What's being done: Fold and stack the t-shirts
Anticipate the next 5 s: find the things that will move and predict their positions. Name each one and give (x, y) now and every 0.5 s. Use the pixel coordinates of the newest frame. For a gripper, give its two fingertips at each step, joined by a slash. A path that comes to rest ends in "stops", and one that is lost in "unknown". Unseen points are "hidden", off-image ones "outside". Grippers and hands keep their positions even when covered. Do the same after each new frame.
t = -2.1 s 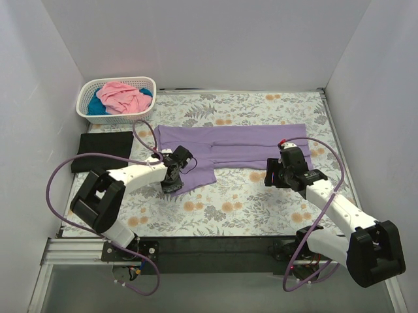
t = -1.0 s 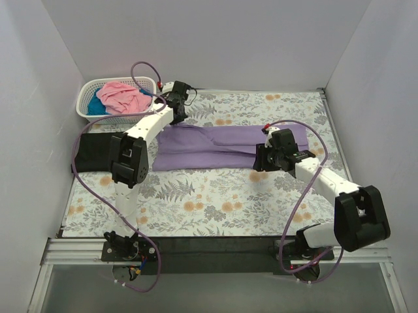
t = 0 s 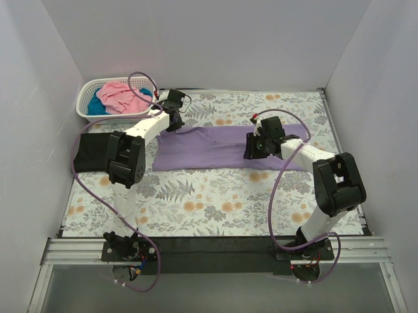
robot's left gripper: (173, 129)/(174, 128) (174, 128)/(175, 127) (175, 128)/(176, 127) (175, 128)/(176, 127) (172, 128)/(173, 127) (171, 125)/(172, 125) (172, 130)/(173, 130) (168, 138)/(169, 137) (168, 143)/(169, 143) (165, 147)/(168, 146) (155, 148)/(164, 144)
robot's right gripper: (244, 156)/(249, 156) (219, 130)/(223, 130) (210, 134)/(213, 134) (209, 133)/(211, 133) (211, 132)/(211, 132) (212, 125)/(212, 125) (211, 127)/(211, 127) (210, 139)/(210, 139) (211, 147)/(211, 147) (212, 150)/(214, 148) (227, 158)/(231, 155)

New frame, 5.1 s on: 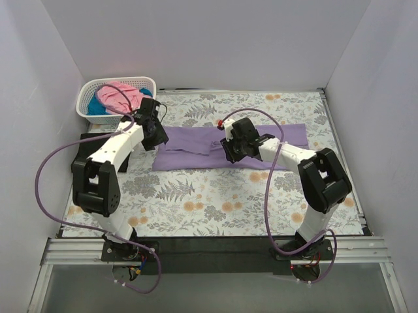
purple t-shirt: (231, 147) (231, 147) (231, 147) (231, 147) (228, 152) (227, 155) (227, 155) (228, 152) (242, 148) (256, 146) (253, 149)
robot's left gripper: (155, 148)/(164, 144) (155, 169)/(158, 167) (152, 168)/(157, 165) (160, 158)/(165, 154) (154, 156)/(159, 153) (141, 152)/(155, 144) (141, 176)/(155, 167) (140, 177)/(155, 168) (141, 177)/(156, 168) (141, 172)/(156, 164) (139, 166)/(155, 158)
robot's right gripper: (227, 158)/(231, 155) (258, 165)/(262, 164) (275, 164)/(280, 164) (289, 159)/(294, 161) (284, 172)/(289, 174) (254, 168)/(257, 168) (189, 154)/(192, 152) (180, 145)/(183, 143) (219, 116)/(223, 116) (256, 150)/(260, 150) (266, 180)/(270, 179)

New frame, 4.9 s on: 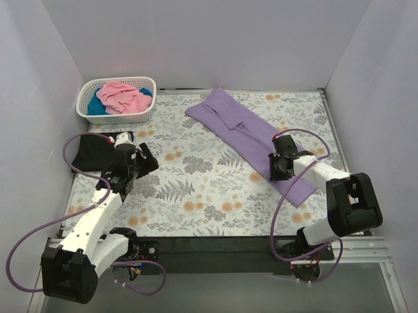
purple t-shirt: (256, 146) (244, 155) (236, 158) (228, 161) stops
robot's left gripper: (141, 167)/(156, 160) (139, 165)/(155, 158) (142, 167)/(159, 160) (164, 180)/(181, 175) (177, 202)/(194, 197) (167, 202)/(185, 196) (180, 214)/(198, 210) (188, 217)/(204, 214) (188, 222)/(203, 220) (191, 222)/(201, 220) (194, 223)/(198, 223)
robot's right gripper: (271, 179)/(275, 179) (222, 193)/(225, 192) (212, 190)/(217, 188) (239, 210)/(245, 209) (219, 216)/(223, 214) (205, 225)/(209, 222) (248, 210)/(256, 208) (258, 222)/(264, 221) (257, 227)/(259, 226) stops

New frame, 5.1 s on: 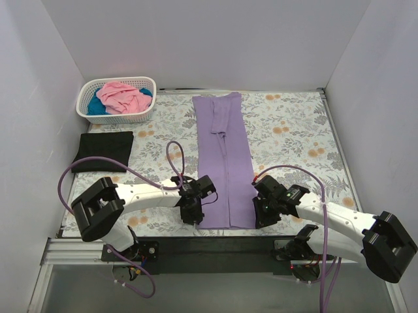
purple t-shirt: (225, 162) (225, 162) (225, 162) (224, 165) (222, 160) (219, 152) (219, 145) stops
robot's left gripper: (194, 224)/(198, 223) (193, 225)/(199, 224) (194, 224)/(201, 224) (198, 228)/(200, 227) (193, 227)/(195, 226) (196, 167)/(197, 167) (191, 149)/(192, 148) (191, 142)/(192, 141) (189, 143)/(195, 141) (204, 153)/(212, 151) (199, 180)/(207, 179)
robot's right gripper: (256, 227)/(258, 226) (256, 227)/(258, 226) (256, 227)/(257, 226) (256, 228)/(256, 228) (252, 227)/(252, 227) (246, 168)/(246, 168) (243, 149)/(243, 149) (246, 140)/(246, 140) (245, 142)/(246, 142) (235, 144)/(237, 144) (227, 141)/(228, 141)

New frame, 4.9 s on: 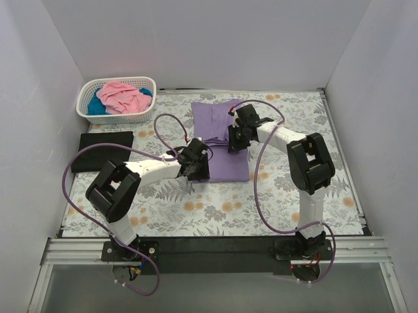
purple t-shirt: (219, 142) (218, 146) (214, 150) stops
robot's left gripper: (200, 178)/(208, 177) (195, 185)/(203, 183) (191, 182)/(197, 180) (186, 190)/(191, 187) (187, 155)/(190, 151) (190, 146)/(193, 143) (181, 145)/(192, 138) (178, 184)/(194, 179) (179, 190)/(196, 186) (179, 191)/(196, 187) (185, 190)/(194, 188)
robot's right gripper: (229, 151)/(230, 150) (223, 136)/(225, 136) (226, 176)/(227, 176) (235, 189)/(236, 189) (231, 148)/(232, 149) (236, 146)/(237, 146) (247, 141)/(250, 141) (240, 183)/(247, 182) (239, 190)/(245, 188) (239, 190)/(240, 189) (240, 189)/(240, 189)

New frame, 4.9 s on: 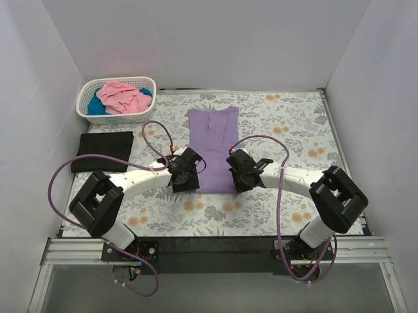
purple t-shirt: (214, 151) (214, 151) (214, 151) (216, 188) (215, 193) (215, 186) (215, 177) (215, 176) stops
robot's left gripper: (184, 190)/(195, 188) (183, 192)/(192, 191) (189, 191)/(191, 191) (188, 232)/(190, 232) (192, 232)/(194, 231) (189, 193)/(191, 193) (187, 159)/(189, 158) (186, 155)/(188, 155) (181, 160)/(185, 159) (183, 158)/(192, 154) (189, 153)/(192, 151)
robot's right gripper: (240, 189)/(240, 189) (240, 189)/(240, 189) (239, 190)/(239, 190) (244, 232)/(244, 232) (243, 235)/(243, 235) (244, 193)/(244, 193) (243, 161)/(243, 161) (240, 159)/(240, 159) (240, 153)/(242, 153) (229, 152)/(233, 150) (222, 147)/(225, 147)

